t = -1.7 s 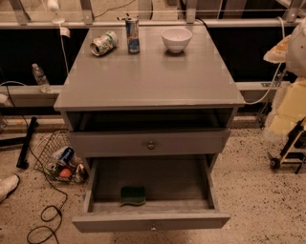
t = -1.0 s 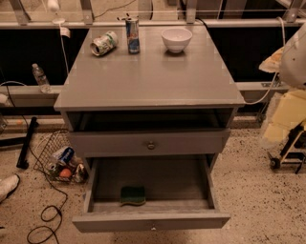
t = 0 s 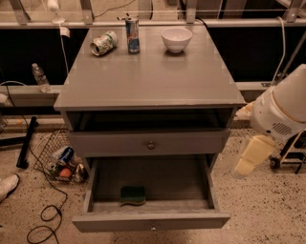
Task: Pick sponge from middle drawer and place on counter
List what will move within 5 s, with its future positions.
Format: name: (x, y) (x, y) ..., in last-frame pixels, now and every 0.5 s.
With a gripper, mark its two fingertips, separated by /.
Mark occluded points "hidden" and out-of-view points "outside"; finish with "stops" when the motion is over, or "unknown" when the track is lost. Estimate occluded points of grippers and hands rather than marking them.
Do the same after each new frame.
robot gripper with yellow fingers: (237, 113)/(238, 176) (232, 123)/(231, 182) (228, 132)/(225, 187) (224, 142)/(220, 191) (220, 152)/(214, 195) (206, 158)/(198, 198) (192, 163)/(183, 202) (188, 164)/(180, 202) (181, 164)/(175, 202) (169, 164)/(165, 203) (163, 164)/(157, 203)

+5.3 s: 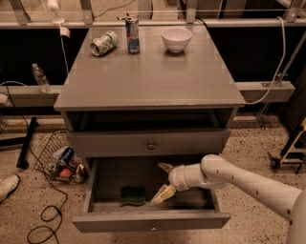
green and yellow sponge: (133, 196) (133, 196) (133, 196) (133, 196) (133, 196) (133, 196) (133, 196) (133, 196) (133, 196) (134, 193) (139, 188)
robot gripper with yellow fingers: (159, 164)/(152, 203) (154, 165)/(148, 203) (150, 166)/(144, 204) (146, 168)/(140, 207) (143, 170)/(139, 209) (142, 171)/(138, 209) (142, 172)/(139, 209) (141, 175)/(138, 209) (139, 179)/(136, 208) (138, 182)/(136, 201) (143, 179)/(141, 197)

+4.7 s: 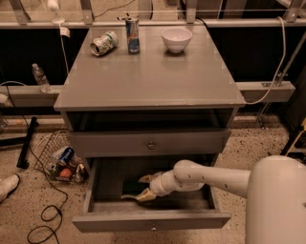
green and yellow sponge: (135, 190) (141, 188) (145, 186) (149, 184) (154, 182) (159, 180) (161, 176) (164, 169) (166, 159) (167, 150) (166, 133)
robot gripper with yellow fingers: (139, 181)/(137, 199) (145, 178)/(143, 197) (149, 175)/(149, 195) (153, 173)/(154, 193) (158, 171)/(160, 192) (163, 169)/(164, 190) (165, 165)/(167, 187) (167, 157)/(170, 180) (169, 147)/(173, 171) (170, 136)/(174, 161) (170, 119)/(175, 144)

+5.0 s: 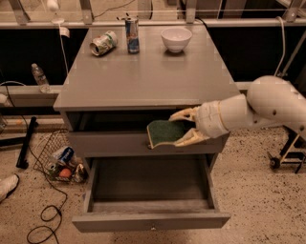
green and yellow sponge: (166, 133) (160, 118) (153, 103) (145, 88) (142, 76) (142, 65) (142, 62) (143, 67) (146, 79) stops
robot gripper with yellow fingers: (170, 119)/(175, 144) (163, 102)/(169, 128) (156, 86)/(163, 112) (147, 70)/(157, 96) (143, 59)/(154, 85) (144, 48)/(153, 74) (144, 46)/(153, 71) (142, 43)/(155, 76) (141, 30)/(161, 86) (147, 29)/(166, 85) (163, 26)/(181, 82)

